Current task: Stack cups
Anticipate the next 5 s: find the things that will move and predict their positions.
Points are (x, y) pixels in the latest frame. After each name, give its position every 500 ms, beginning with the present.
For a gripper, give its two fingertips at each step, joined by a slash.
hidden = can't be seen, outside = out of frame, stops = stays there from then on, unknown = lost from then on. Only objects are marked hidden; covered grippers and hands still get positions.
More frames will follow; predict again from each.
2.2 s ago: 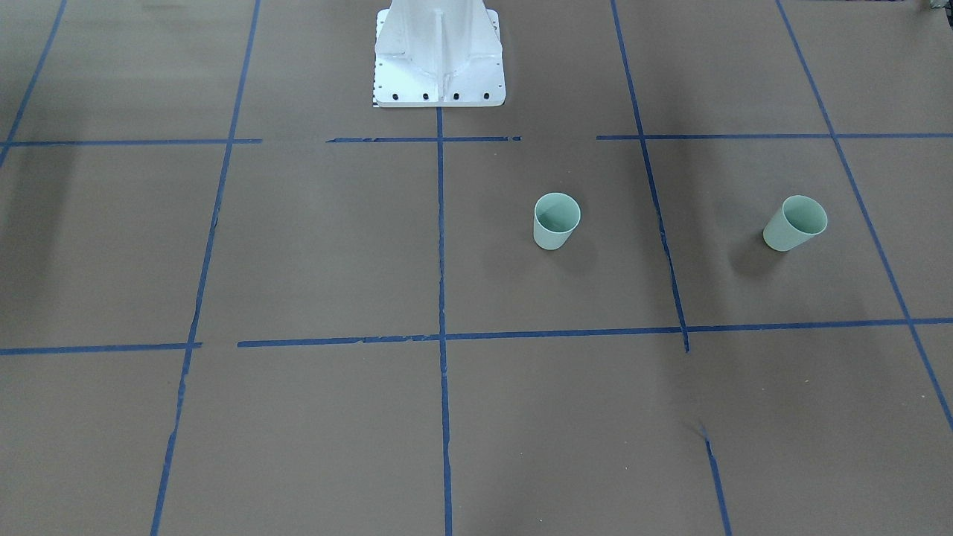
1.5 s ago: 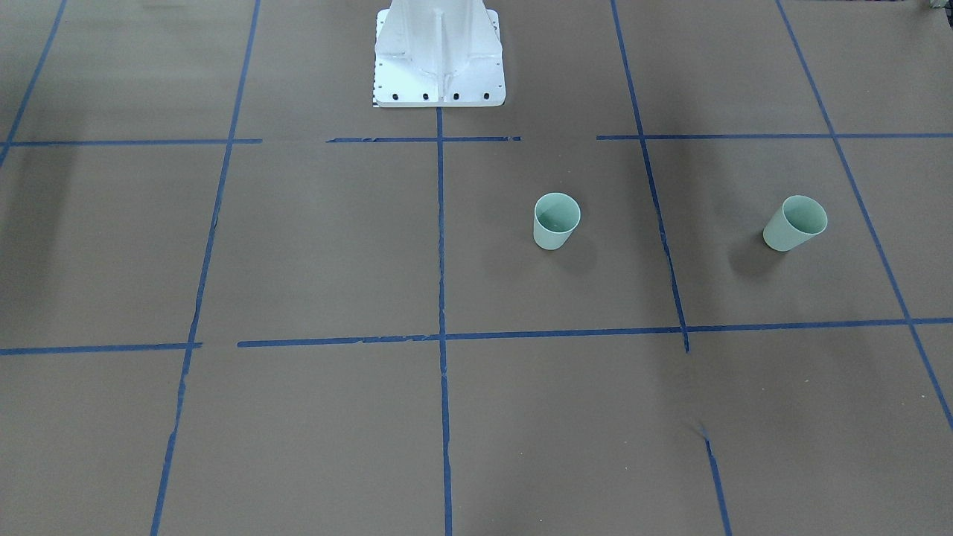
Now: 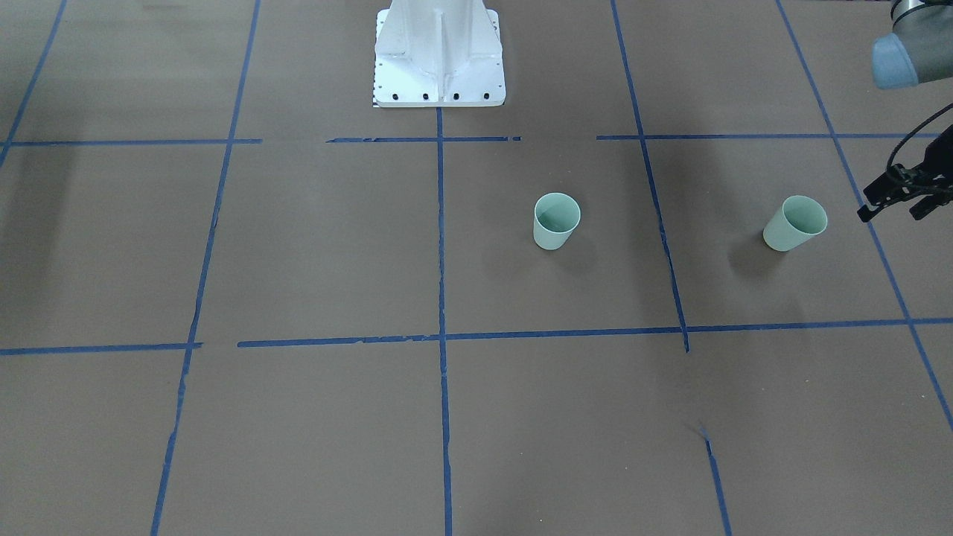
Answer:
mint green cup: (795, 223) (795, 223) (795, 223) (789, 220) (781, 215) (762, 214) (712, 220) (639, 214) (567, 207) (569, 202) (570, 198)
robot's left gripper: (911, 217)/(862, 219) (877, 225)/(829, 227) (854, 218)/(808, 220) (826, 220)/(812, 221) (808, 217)/(806, 216) (791, 207)/(789, 207) (729, 217)/(728, 218) (614, 204)/(613, 205) (585, 200)/(584, 201) (592, 191)/(590, 192) (587, 188)/(586, 189)

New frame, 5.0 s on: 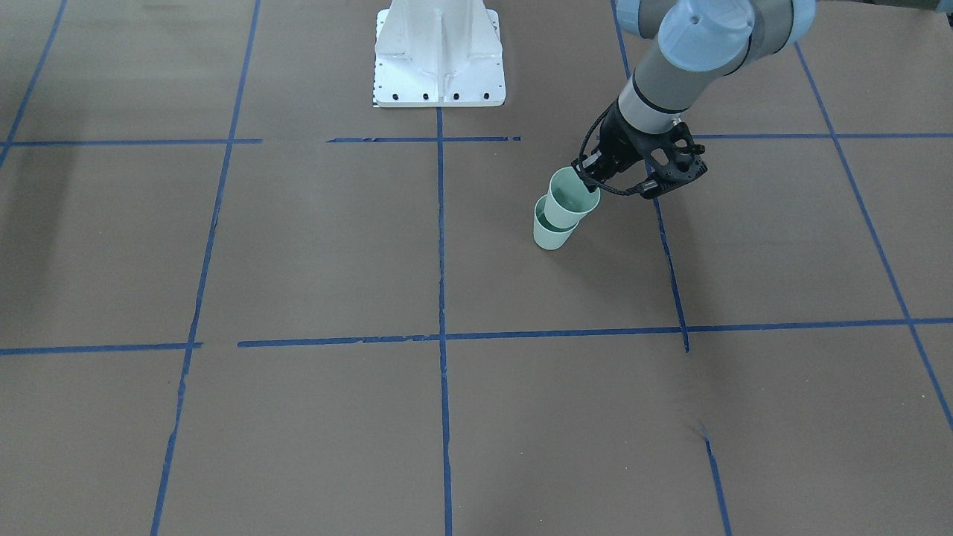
mint green cup: (570, 198) (566, 203) (562, 209) stops
robot's left gripper: (588, 189)/(587, 189) (581, 185)/(579, 186) (597, 189)/(574, 198) (624, 182)/(576, 197) (756, 201)/(701, 202) outside/(913, 177) outside outside stops

